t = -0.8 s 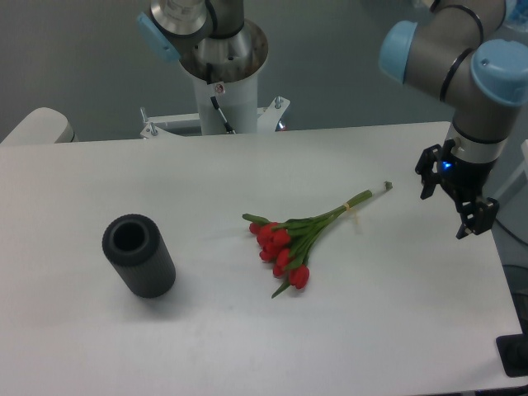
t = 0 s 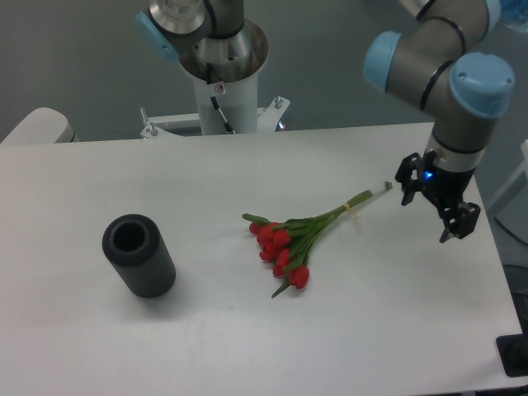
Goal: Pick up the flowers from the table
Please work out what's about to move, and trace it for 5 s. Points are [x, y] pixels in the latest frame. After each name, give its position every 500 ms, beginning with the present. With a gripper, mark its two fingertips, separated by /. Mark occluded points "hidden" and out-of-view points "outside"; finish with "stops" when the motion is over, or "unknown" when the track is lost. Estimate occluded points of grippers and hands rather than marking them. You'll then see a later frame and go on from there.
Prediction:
bunch of red tulips: [300, 236] [300, 236] [300, 236] [300, 236] [300, 236] [300, 236] [300, 236] [301, 237] [302, 239] [304, 240] [305, 255]
gripper: [445, 239]/[408, 205] [427, 236]/[390, 208] [380, 231]/[342, 208] [340, 232]/[306, 206] [334, 232]/[304, 204] [329, 234]/[296, 209] [327, 236]/[295, 211] [323, 240]/[292, 215] [317, 237]/[304, 227] [320, 239]/[309, 231] [326, 257]/[314, 248]

